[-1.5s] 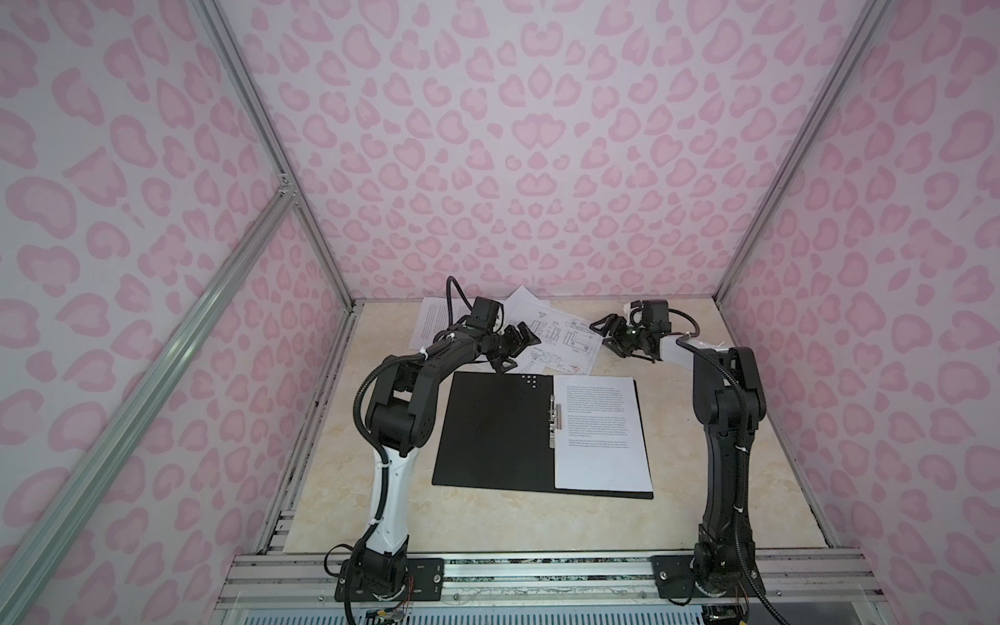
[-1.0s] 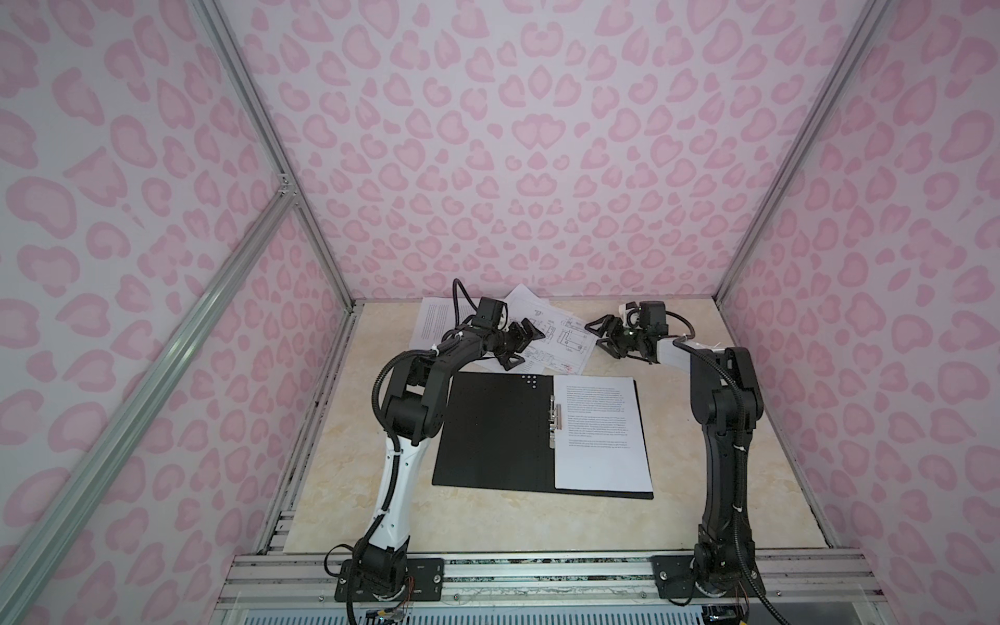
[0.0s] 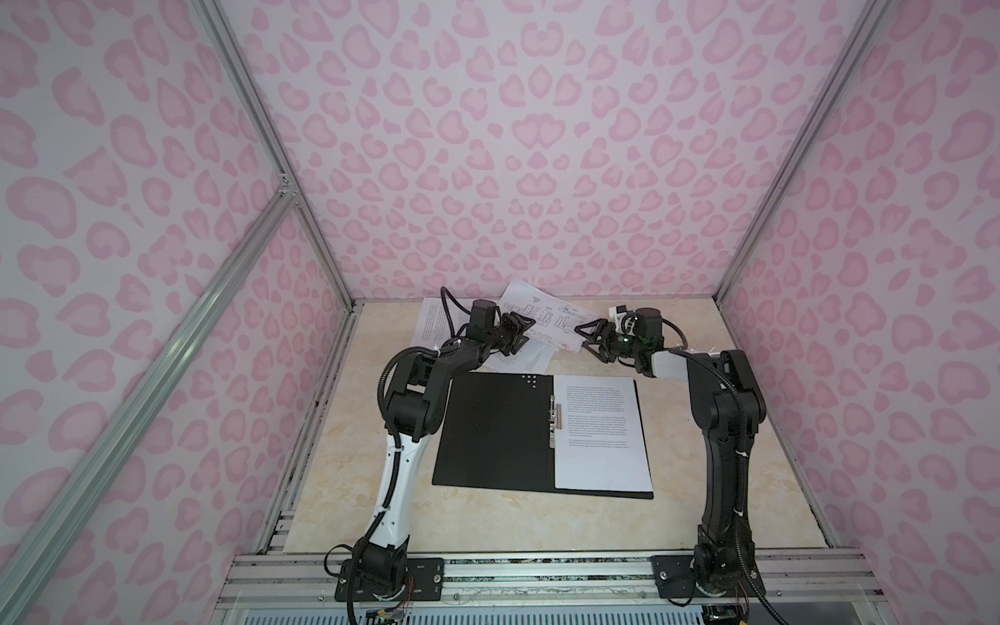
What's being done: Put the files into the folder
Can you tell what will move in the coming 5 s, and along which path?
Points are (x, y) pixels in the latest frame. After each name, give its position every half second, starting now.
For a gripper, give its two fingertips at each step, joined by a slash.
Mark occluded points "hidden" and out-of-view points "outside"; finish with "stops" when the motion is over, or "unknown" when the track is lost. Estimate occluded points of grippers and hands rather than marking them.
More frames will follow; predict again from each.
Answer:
sheet with technical drawing: (544, 317) (552, 331) (561, 344) (570, 347) (577, 359) (578, 365) (577, 364) (559, 354) (542, 332) (562, 316) (580, 335)
robot's left gripper: (530, 336)/(536, 320) (527, 320)/(527, 319) (530, 357)/(531, 356) (543, 343)/(543, 342) (551, 354)/(551, 354) (552, 357)/(553, 357) (553, 353)/(553, 353) (534, 367)/(534, 367) (490, 315)/(491, 315) (524, 331)/(524, 332) (543, 342)/(543, 342)
robot's right gripper: (576, 328)/(582, 342) (592, 321)/(599, 336) (617, 338)/(632, 350) (625, 351)/(641, 363) (625, 353)/(640, 365) (616, 348)/(629, 361) (605, 349)/(618, 362) (612, 350)/(625, 361) (607, 362)/(622, 371) (614, 353)/(631, 362) (641, 327)/(654, 337)

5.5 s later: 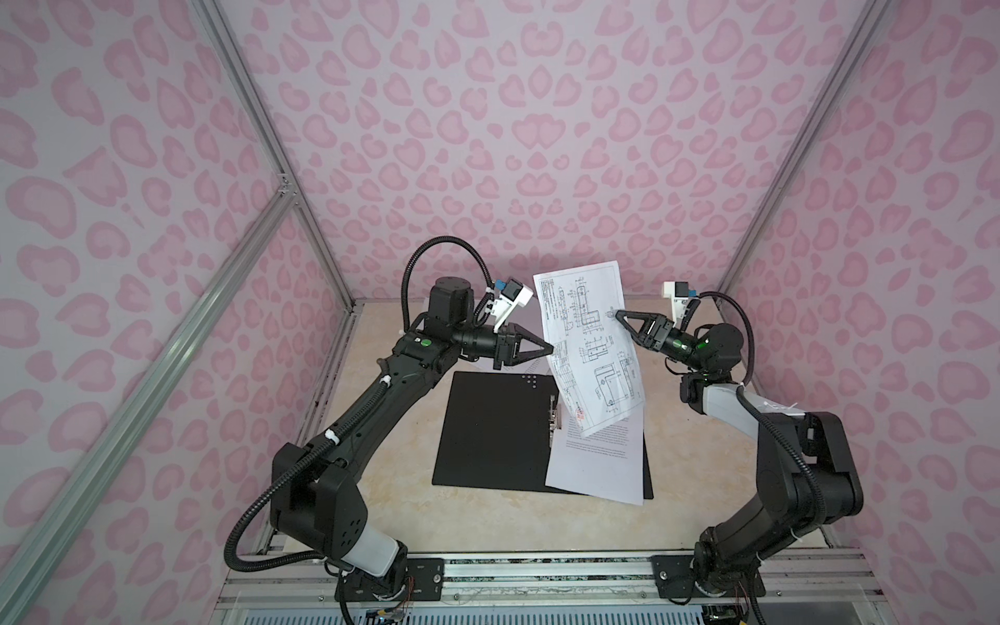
sheet with technical drawing: (589, 345) (589, 343) (593, 356) (609, 416) (607, 431) (603, 434) stops
robot's left gripper: (552, 349)/(552, 349) (550, 343)/(550, 344) (532, 341)/(544, 349) (469, 375)/(501, 375) (492, 423)/(520, 425) (493, 424)/(521, 427) (494, 426)/(522, 428) (494, 426)/(522, 428) (494, 426)/(521, 428) (487, 439)/(518, 430) (478, 452)/(510, 440)
robot's right gripper: (618, 313)/(616, 315) (617, 322)/(615, 323) (622, 326)/(622, 326) (637, 404)/(637, 404) (638, 420)/(639, 420) (631, 425)/(631, 425) (627, 425)/(628, 425) (625, 426)/(625, 427) (623, 416)/(645, 435) (632, 391)/(658, 409) (619, 376)/(641, 394)

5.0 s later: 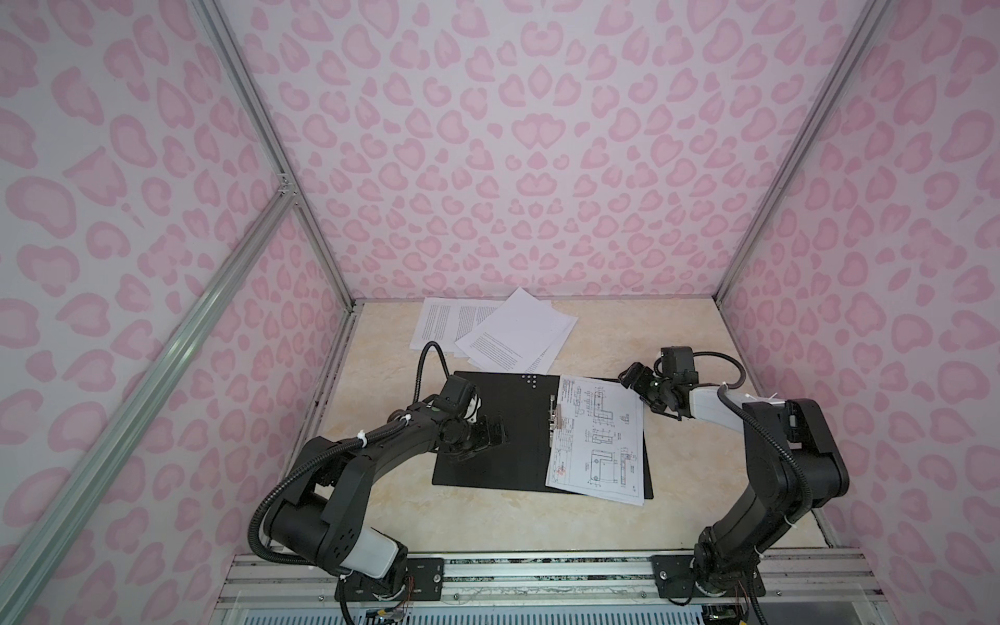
robot's left gripper: (478, 452)/(510, 440) (481, 447)/(513, 435) (478, 450)/(509, 438) (475, 453)/(506, 440) (473, 454)/(504, 441) (472, 456)/(503, 441) (464, 464)/(497, 449) (462, 466)/(496, 451) (462, 464)/(495, 448) (463, 461)/(496, 446) (505, 455)/(541, 451)
robot's right gripper: (619, 376)/(641, 394) (615, 372)/(636, 390) (609, 387)/(637, 399) (583, 484)/(585, 484) (566, 503)/(568, 503) (561, 493)/(563, 493) (568, 499)/(577, 497) (565, 498)/(574, 496) (565, 489)/(574, 487) (561, 472)/(574, 470) (635, 422)/(667, 438)

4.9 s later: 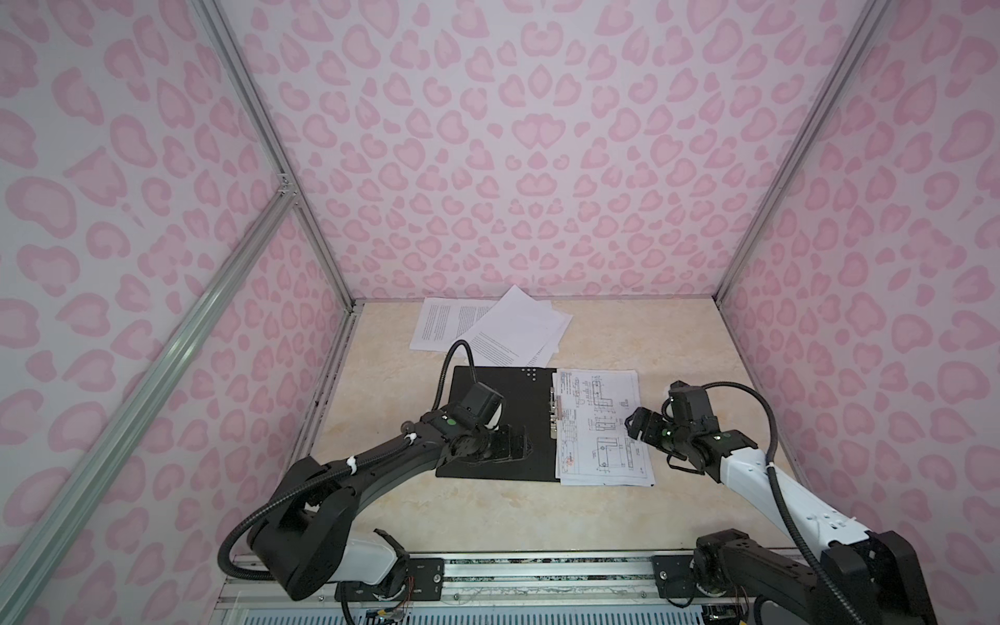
sheet with technical drawing: (602, 425) (602, 425) (602, 425) (602, 424) (600, 423) (600, 423) (596, 436) (590, 446) stops
open black folder: (544, 423) (544, 423) (544, 423) (544, 423) (544, 423) (544, 423) (539, 433) (532, 442) stops
robot's left gripper: (496, 454)/(532, 448) (523, 463)/(559, 462) (527, 460)/(562, 458) (504, 443)/(537, 433) (499, 445)/(532, 434) (488, 445)/(521, 435) (491, 460)/(525, 454) (478, 472)/(515, 463) (454, 369)/(479, 349) (448, 345)/(464, 330) (456, 340)/(466, 328)
robot's right gripper: (626, 422)/(658, 436) (622, 413)/(649, 428) (620, 396)/(646, 412) (616, 367)/(642, 381) (606, 366)/(631, 380) (616, 376)/(642, 390) (612, 402)/(638, 416) (607, 419)/(634, 435) (578, 375)/(602, 385) (542, 358)/(562, 366) (549, 361)/(569, 370)

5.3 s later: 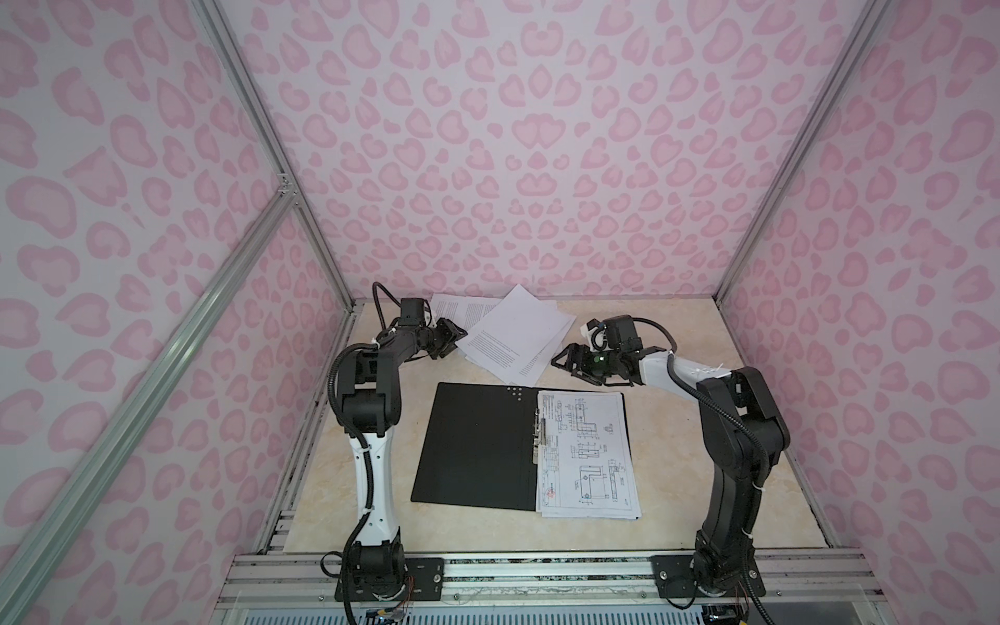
sheet with short paragraph: (516, 330) (519, 330) (517, 342) (499, 352) (542, 366) (618, 373) (632, 398) (638, 410) (645, 404) (652, 403) (656, 406)
robot's left gripper: (459, 343)/(468, 332) (469, 335)/(469, 335) (489, 343)/(490, 342) (505, 335)/(505, 334) (560, 323)/(560, 323) (617, 322)/(617, 321) (591, 378)/(592, 377) (600, 374)/(600, 374) (620, 364)/(620, 364) (631, 360)/(631, 359) (622, 366)/(622, 365)
robot's right gripper: (551, 362)/(570, 372) (559, 365)/(579, 376) (575, 379)/(596, 393) (575, 393)/(594, 410) (589, 377)/(603, 397) (649, 367)/(659, 391) (644, 401)/(661, 428) (655, 424)/(671, 455) (646, 425)/(655, 456) (656, 411)/(656, 439) (665, 419)/(665, 420)

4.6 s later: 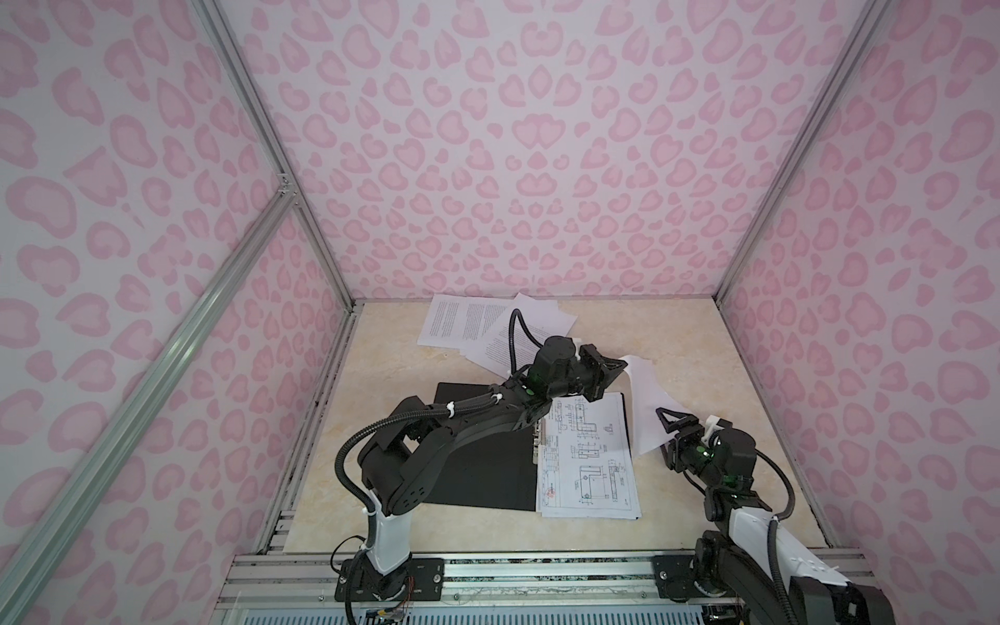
sheet with short paragraph: (653, 405) (656, 406) (634, 397) (587, 397) (593, 434) (592, 447) (588, 451) stops
robot's left gripper: (628, 363)/(628, 363) (618, 365)/(618, 362) (554, 338)/(577, 319) (477, 373)/(511, 379) (448, 410)/(487, 419) stops
robot's right gripper: (658, 410)/(658, 433) (667, 416)/(667, 416) (657, 377)/(657, 378) (595, 376)/(596, 377) (618, 418)/(619, 418) (615, 429)/(616, 429) (614, 432)/(615, 432) (612, 434)/(612, 434) (611, 438)/(611, 438) (608, 439)/(610, 439) (609, 434)/(633, 446)

